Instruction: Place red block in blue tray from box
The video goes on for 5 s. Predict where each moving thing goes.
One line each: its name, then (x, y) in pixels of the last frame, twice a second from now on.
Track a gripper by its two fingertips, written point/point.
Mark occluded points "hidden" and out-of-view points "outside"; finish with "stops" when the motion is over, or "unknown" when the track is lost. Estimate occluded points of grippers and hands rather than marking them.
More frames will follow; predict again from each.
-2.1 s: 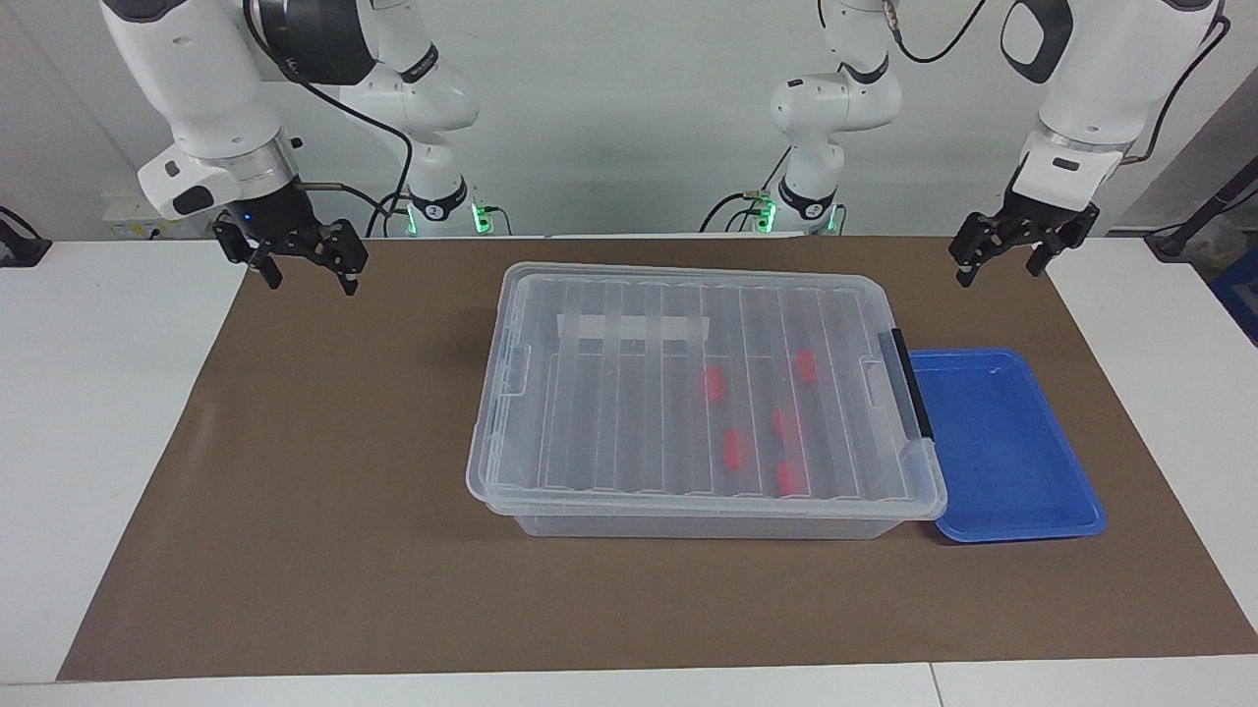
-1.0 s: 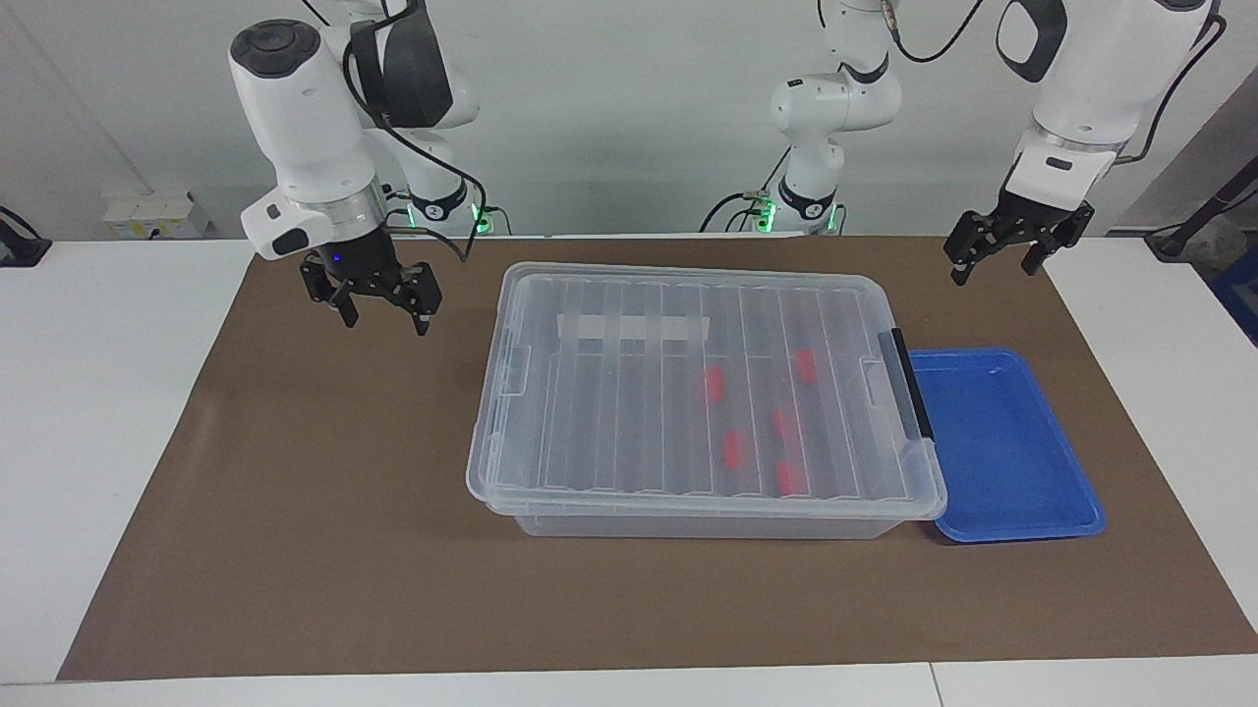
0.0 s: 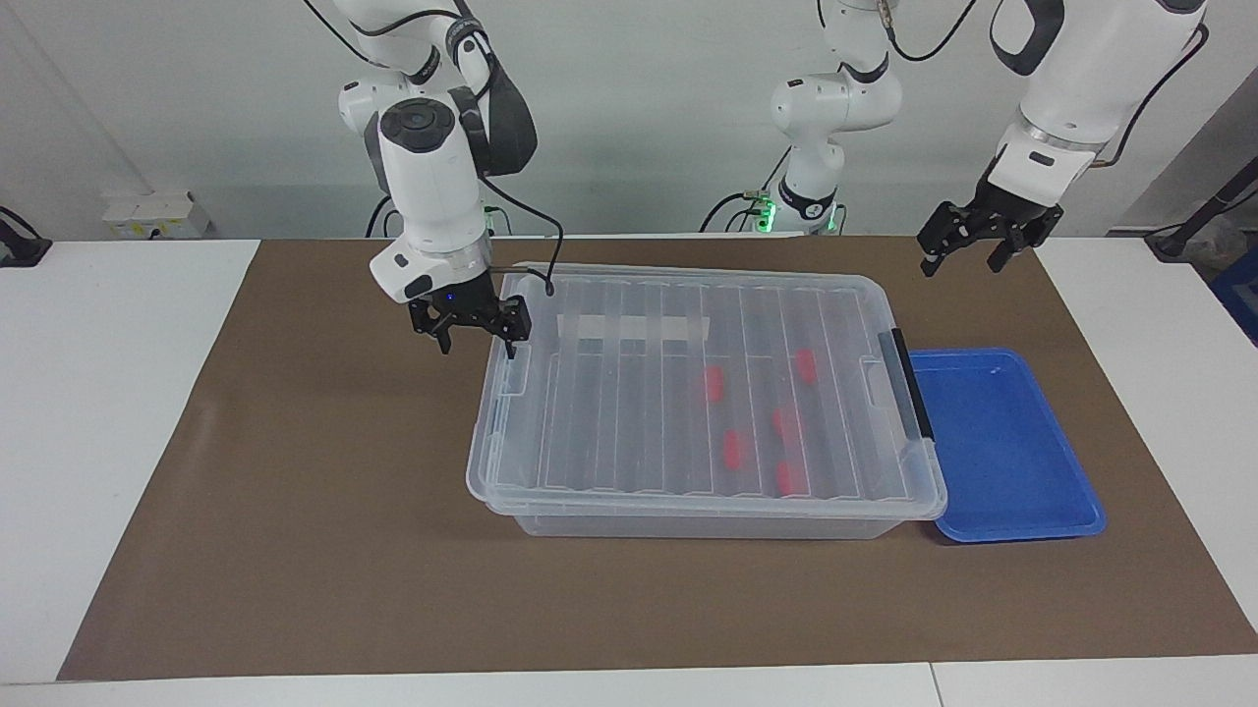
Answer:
clear plastic box lid: (702, 387) (699, 387) (664, 385) (601, 382) (556, 381) (531, 381) (525, 380) stops
robot's left gripper: (932, 271)/(994, 266) (932, 270)/(993, 266) (907, 271)/(968, 265) (861, 290)/(921, 283) (812, 328)/(869, 321) (797, 376)/(851, 369) (786, 405)/(835, 397) (756, 416)/(802, 409) (763, 420)/(804, 415) (775, 427)/(798, 425) (789, 423)/(808, 420)
robot's right gripper: (449, 349)/(509, 354) (448, 348)/(506, 353) (411, 353)/(467, 356) (351, 356)/(408, 354) (315, 360)/(374, 354) (288, 360)/(347, 354) (279, 360)/(338, 354) (270, 356)/(336, 350) (317, 325)/(384, 328) (293, 291)/(365, 297) (284, 276)/(354, 285)

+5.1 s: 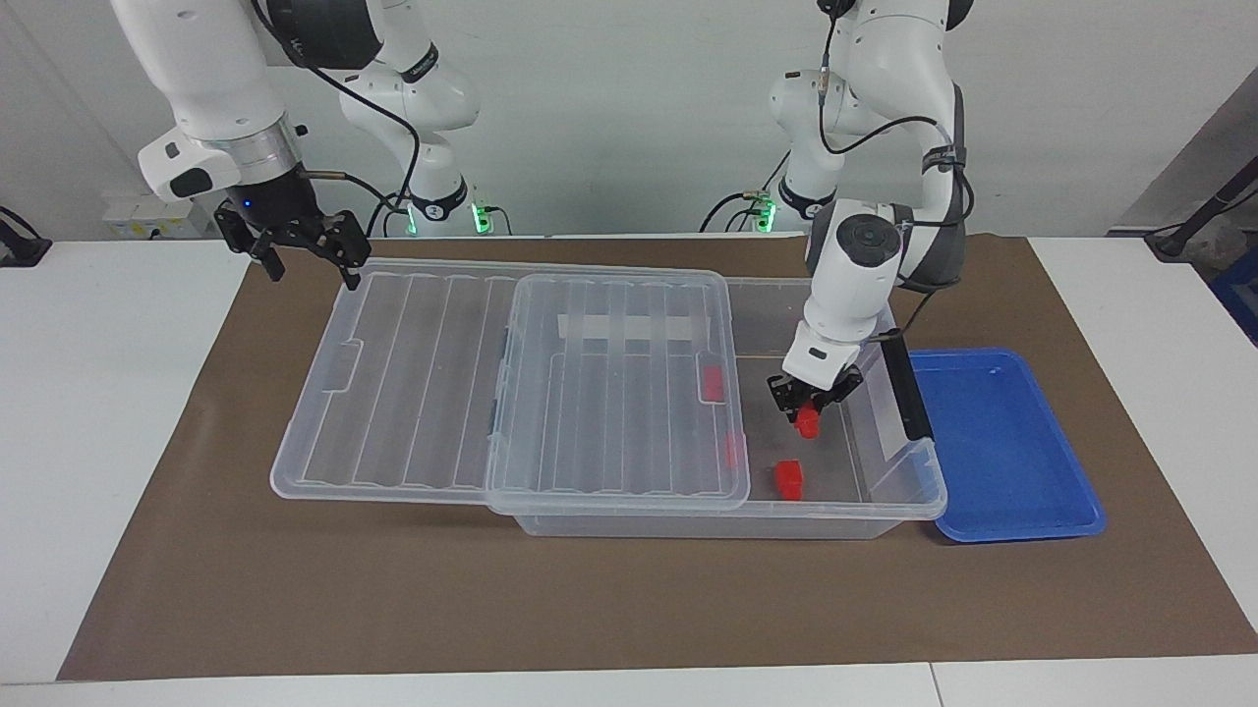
red block: (806, 420) (885, 378) (975, 342) (1014, 357) (1007, 376) (995, 402) (983, 420) (980, 424) (977, 428) stops
robot's left gripper: (794, 419)/(813, 415) (851, 372)/(873, 367) (964, 335)/(988, 334) (1000, 351)/(1024, 352) (1001, 375)/(1023, 375) (986, 395)/(1007, 396) (970, 417)/(990, 417) (966, 425)/(986, 425) (966, 426)/(985, 426) (962, 430)/(982, 430) (951, 428)/(991, 428)

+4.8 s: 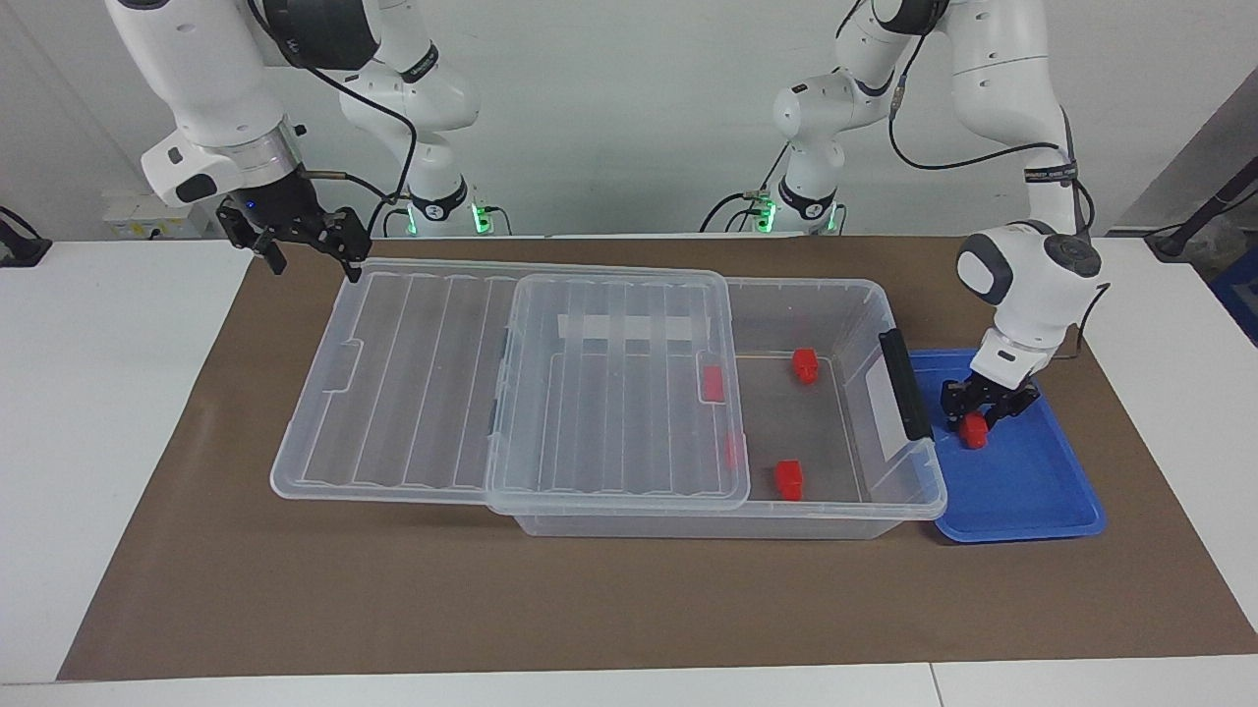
clear plastic box lid: (519, 379) (519, 379) (519, 379) (519, 379) (519, 379) (519, 379) (519, 379) (519, 379) (519, 379) (526, 379) (565, 381)
robot's left gripper: (956, 429)/(986, 429) (960, 421)/(1000, 422) (994, 365)/(1051, 367) (1001, 289)/(1067, 292) (958, 275)/(1026, 282) (939, 275)/(1007, 285) (925, 276)/(993, 286) (940, 275)/(1007, 284) (942, 255)/(1011, 264) stops
robot's right gripper: (283, 268)/(353, 276) (283, 268)/(353, 276) (281, 268)/(351, 276) (264, 305)/(305, 311) (274, 353)/(275, 353) (280, 364)/(281, 364) (310, 367)/(310, 367) (337, 367)/(337, 368) (299, 372)/(299, 372) (302, 380)/(303, 380) (348, 380)/(349, 380)

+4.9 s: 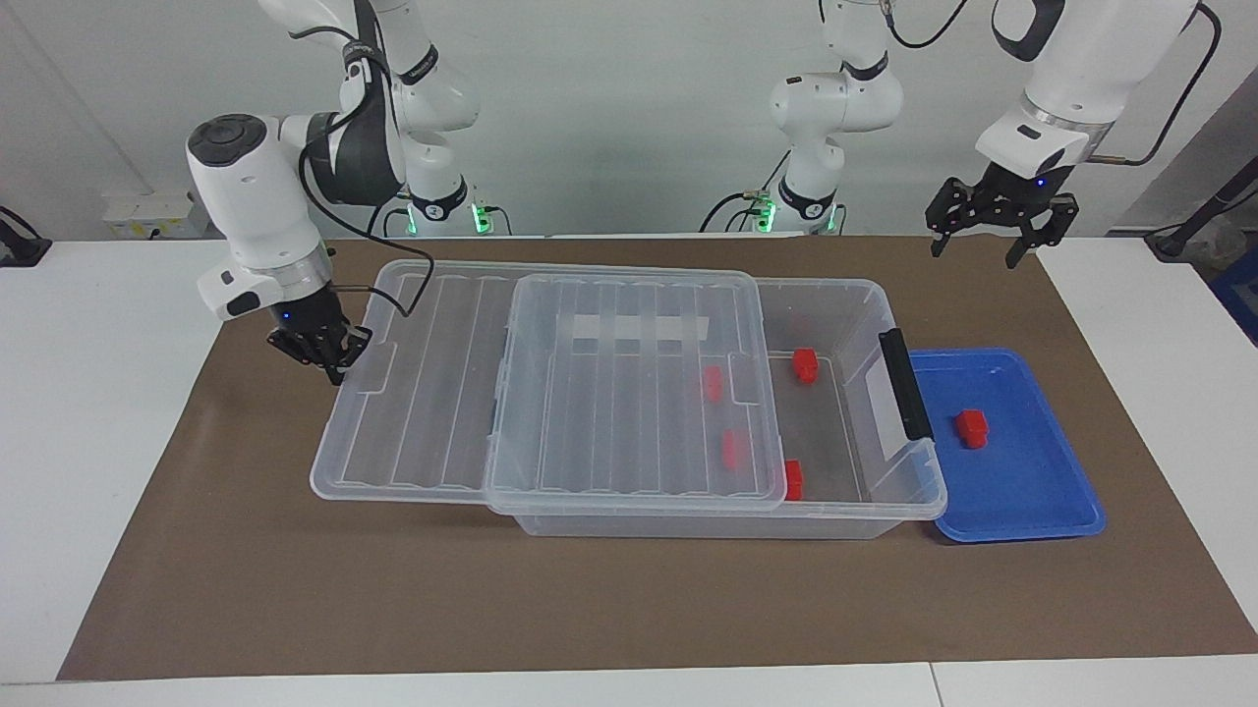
clear plastic box lid: (554, 381) (607, 382) (646, 383) (656, 383) (660, 383) (676, 384) (693, 386) (704, 387) stops
robot's right gripper: (339, 380)/(339, 380) (390, 377)/(390, 377) (432, 371)/(432, 371) (440, 369)/(440, 369) (443, 369)/(443, 369) (463, 368)/(463, 368) (479, 366)/(480, 366) (485, 366)/(486, 366) (458, 369)/(468, 367) (343, 340)/(405, 340) (292, 304)/(361, 308)

